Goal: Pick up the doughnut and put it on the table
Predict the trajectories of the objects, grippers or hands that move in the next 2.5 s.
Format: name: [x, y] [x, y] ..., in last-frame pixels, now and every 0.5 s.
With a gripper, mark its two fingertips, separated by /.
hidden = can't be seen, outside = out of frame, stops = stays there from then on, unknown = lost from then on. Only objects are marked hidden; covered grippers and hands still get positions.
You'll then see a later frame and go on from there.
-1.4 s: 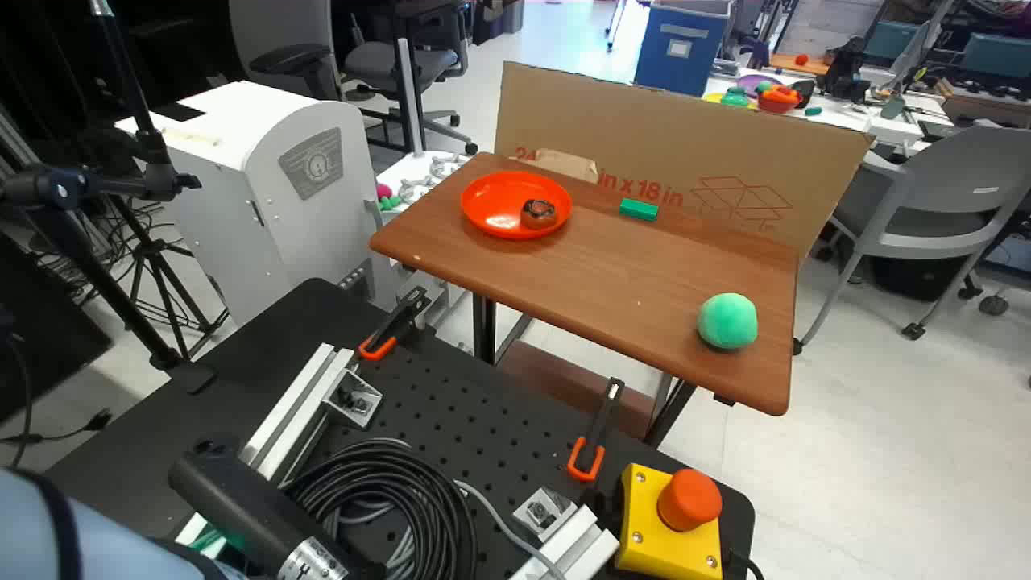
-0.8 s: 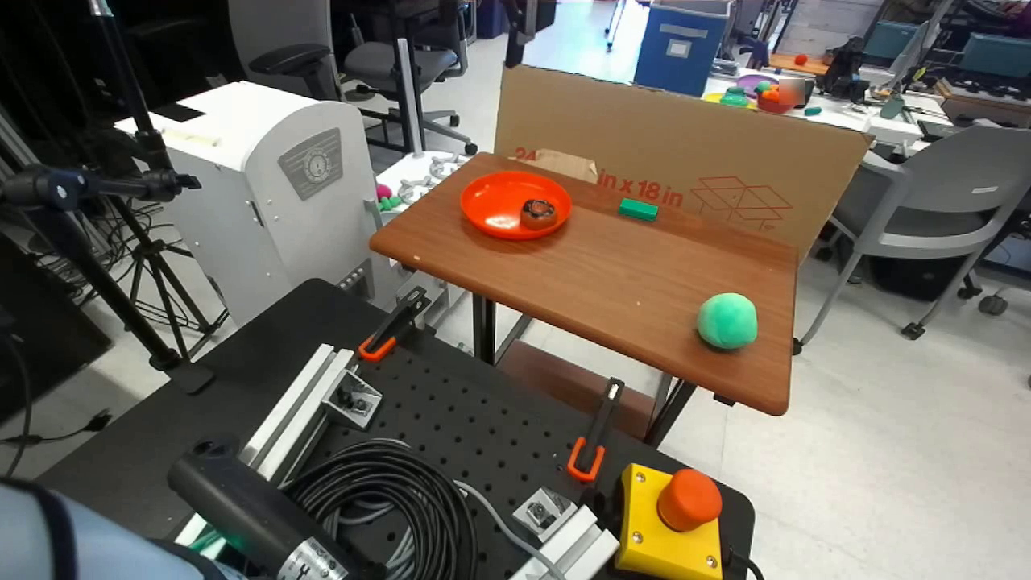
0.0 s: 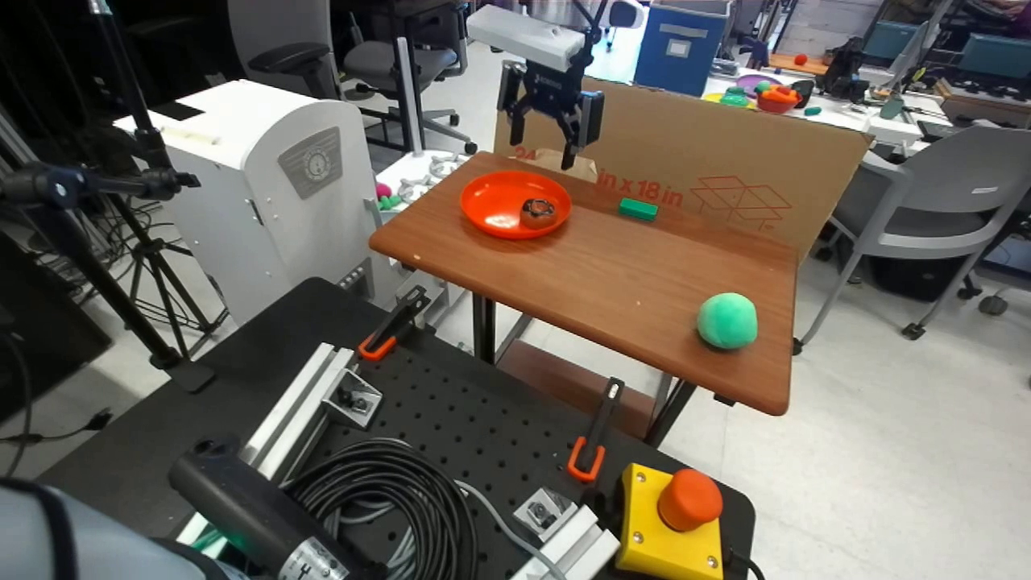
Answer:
chocolate doughnut: [538, 213] [537, 213] [537, 213] [535, 212] [547, 190] [604, 208]
robot gripper: [515, 143]/[565, 168] [517, 168]/[561, 187] [518, 192]/[557, 206] [517, 210]/[553, 220] [528, 190]/[566, 199] [582, 207]/[625, 219]

